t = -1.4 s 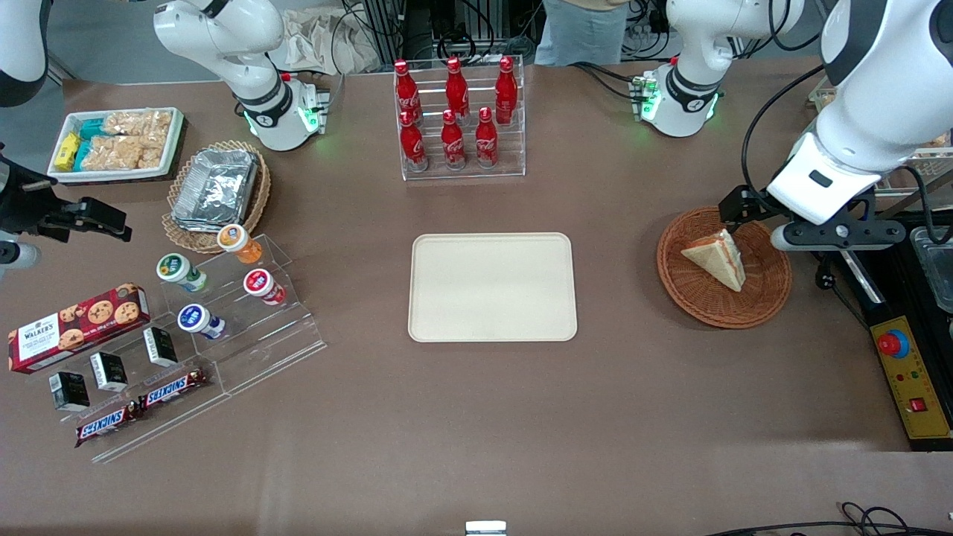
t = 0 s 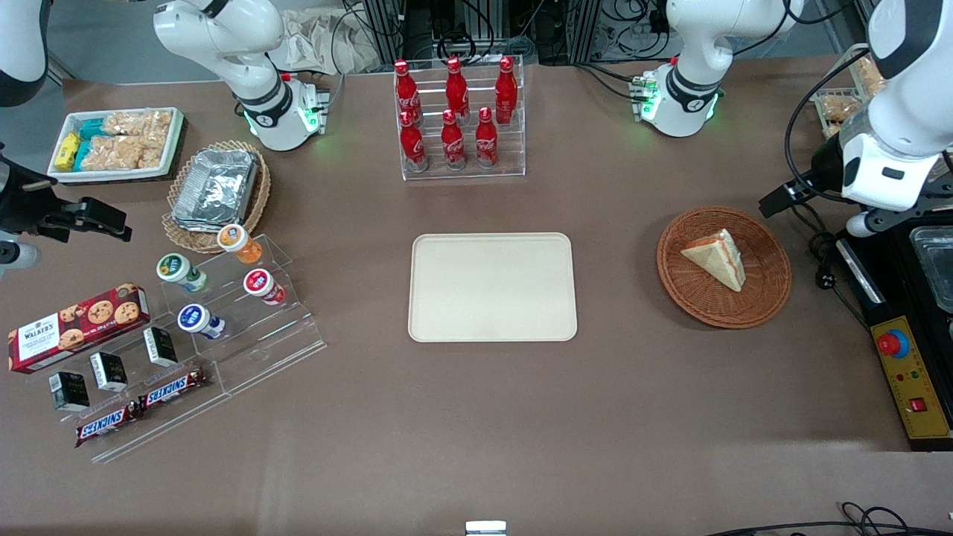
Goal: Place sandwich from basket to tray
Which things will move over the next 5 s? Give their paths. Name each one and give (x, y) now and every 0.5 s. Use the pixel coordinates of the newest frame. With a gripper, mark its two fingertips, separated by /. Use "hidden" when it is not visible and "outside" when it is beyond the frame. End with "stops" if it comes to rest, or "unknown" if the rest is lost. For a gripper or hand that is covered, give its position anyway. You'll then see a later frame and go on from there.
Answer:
triangular sandwich: (718, 259) (718, 259) (718, 259) (718, 259) (718, 259) (718, 259) (719, 262) (727, 261) (683, 262) (626, 268) (591, 274)
gripper: (767, 214)/(813, 191) (756, 211)/(793, 185) (743, 230)/(774, 202) (723, 257)/(749, 228) (708, 257)/(733, 229) (703, 265)/(726, 238) (709, 261)/(718, 250) (732, 257)/(742, 248) (675, 245)/(685, 242) (590, 238)/(600, 237) (557, 258)/(566, 257)

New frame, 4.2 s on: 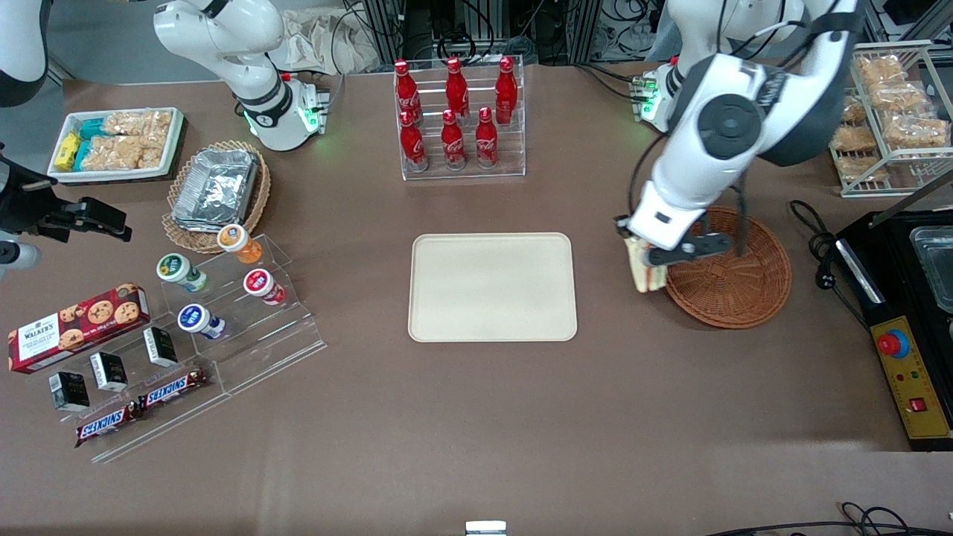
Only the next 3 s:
triangular sandwich: (646, 264) (611, 270) (576, 277) (555, 283) stops
gripper: (635, 237)/(646, 234) (572, 245)/(582, 244) (554, 260)/(562, 260) (551, 263)/(560, 263) (544, 264)/(571, 264) (556, 262)/(602, 256) (671, 284)/(719, 268)

